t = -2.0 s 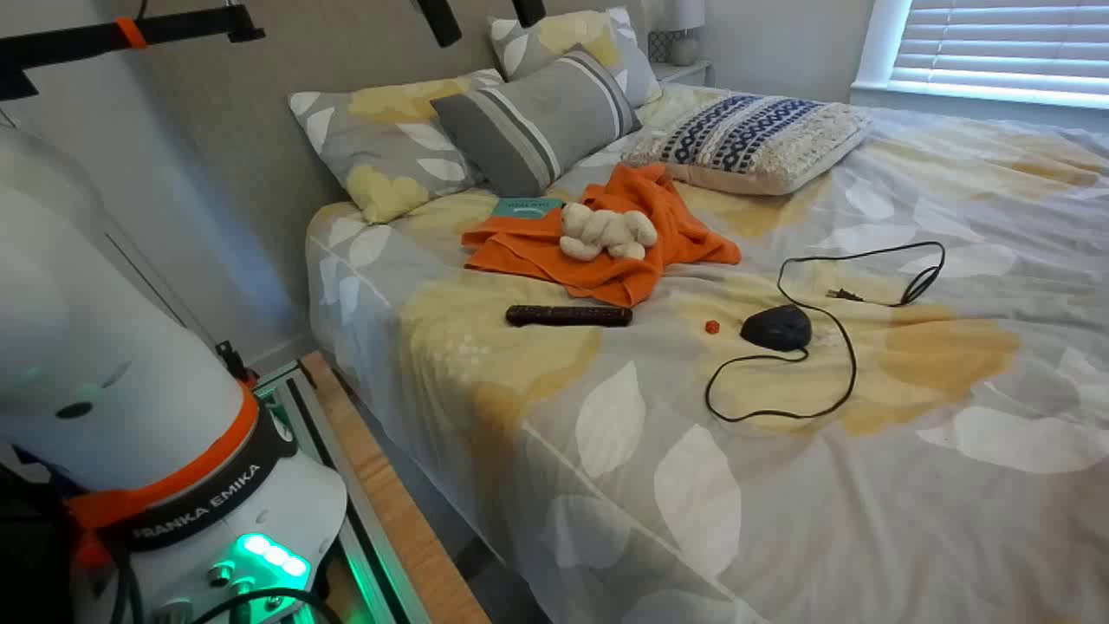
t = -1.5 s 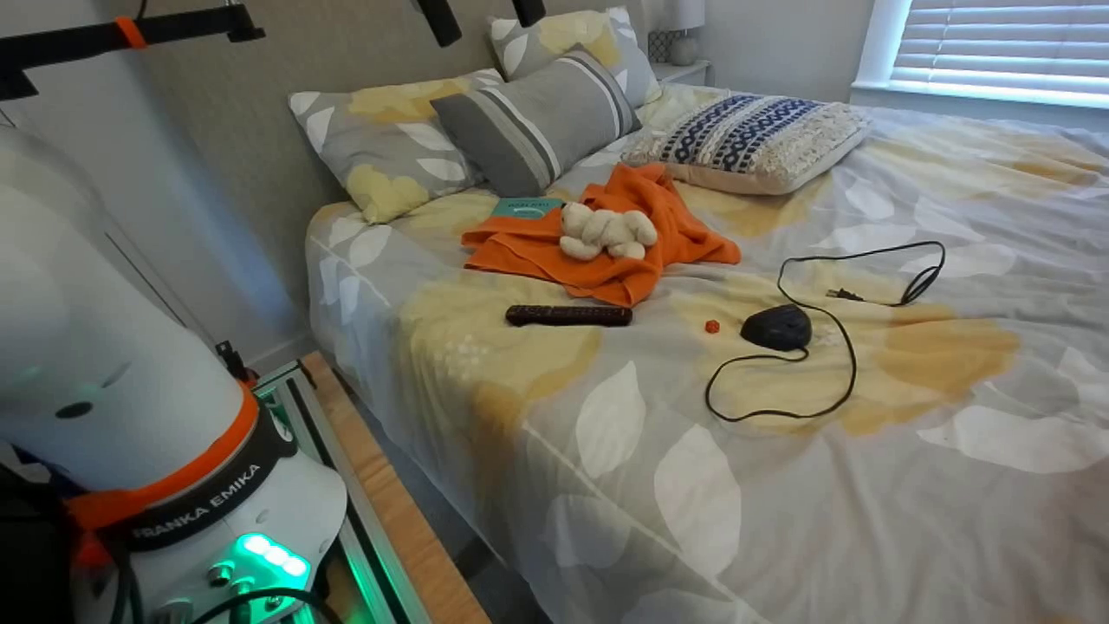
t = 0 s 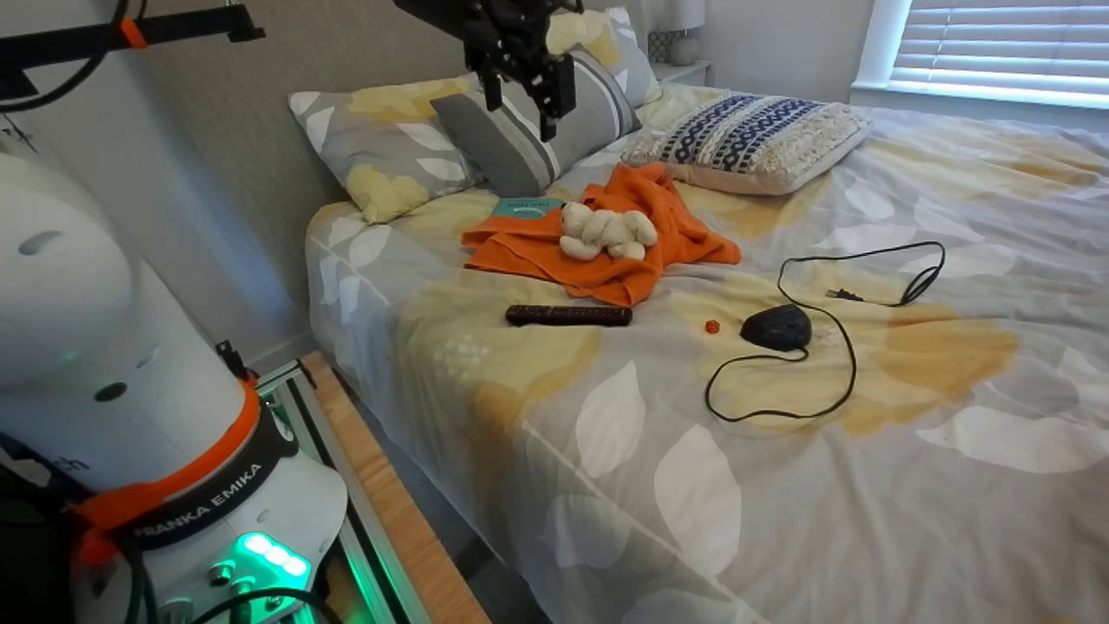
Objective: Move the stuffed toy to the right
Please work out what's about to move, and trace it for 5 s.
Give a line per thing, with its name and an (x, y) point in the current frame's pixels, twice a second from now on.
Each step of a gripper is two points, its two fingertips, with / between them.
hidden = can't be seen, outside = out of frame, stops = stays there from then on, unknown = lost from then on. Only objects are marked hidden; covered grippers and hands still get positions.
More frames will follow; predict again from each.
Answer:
gripper: (548, 139)/(497, 112) (577, 186)/(542, 157) (593, 199)/(559, 172) (601, 200)/(564, 178) (620, 213)/(579, 200) (622, 213)/(584, 202) (619, 216)/(586, 206) (615, 222)/(586, 212) (619, 225)/(593, 216) (612, 219)/(606, 217) (613, 212)/(605, 209)

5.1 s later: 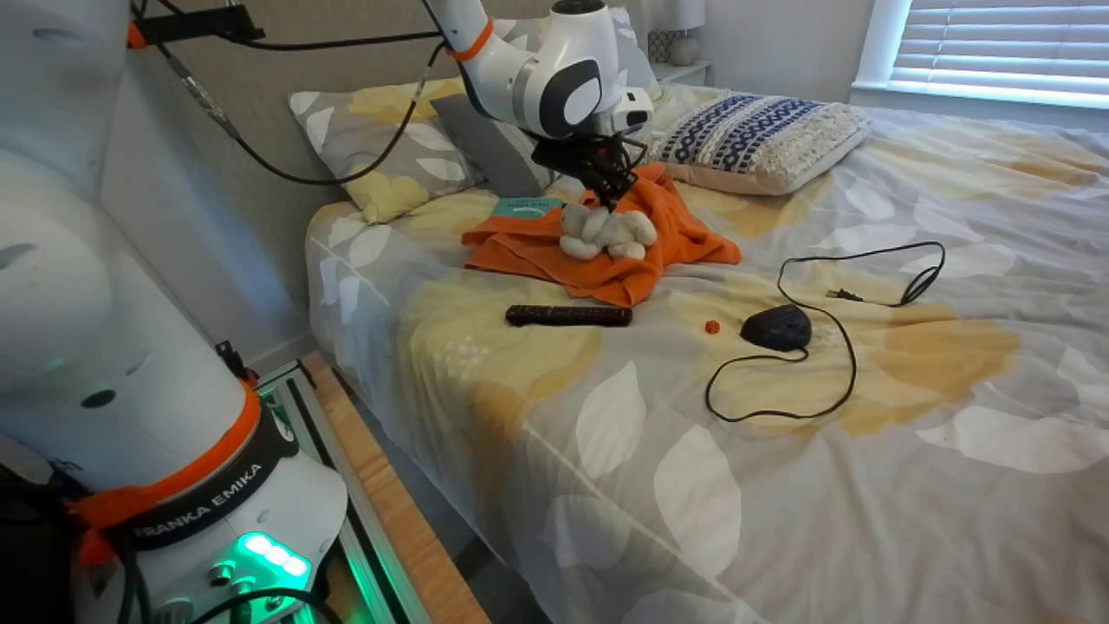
cream stuffed toy: (607, 232) (607, 232) (607, 232) (607, 232) (607, 233) (606, 225) (615, 215) (633, 208) (705, 233) (764, 252) (795, 249)
gripper: (612, 209)/(605, 207) (610, 209)/(604, 206) (623, 215)/(596, 203) (614, 222)/(587, 210) (605, 228)/(597, 224) (603, 217)/(601, 216) (595, 189)/(593, 188) (626, 187)/(624, 186) (742, 224)/(739, 222) (756, 225)/(753, 224) (773, 221)/(770, 219)

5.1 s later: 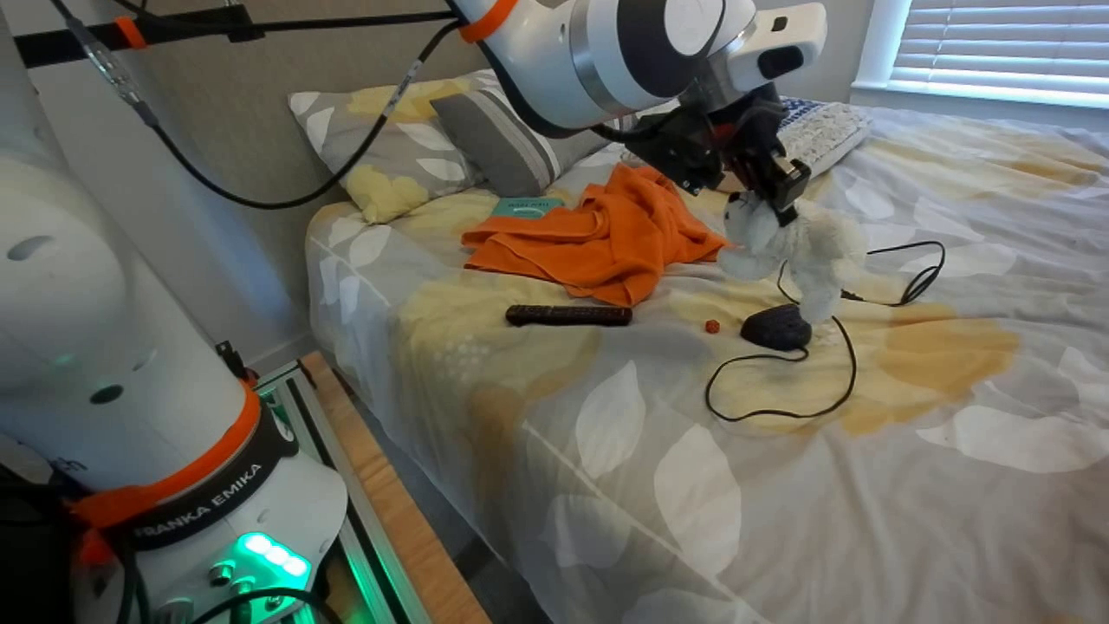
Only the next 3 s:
cream stuffed toy: (799, 248) (825, 264) (842, 273) (836, 278) (828, 284) stops
gripper: (785, 220)/(781, 218) (833, 243)/(830, 241) (832, 248)/(830, 246) (834, 253)/(832, 251) (812, 263)/(808, 259) (835, 265)/(808, 248) (795, 170)/(744, 154)

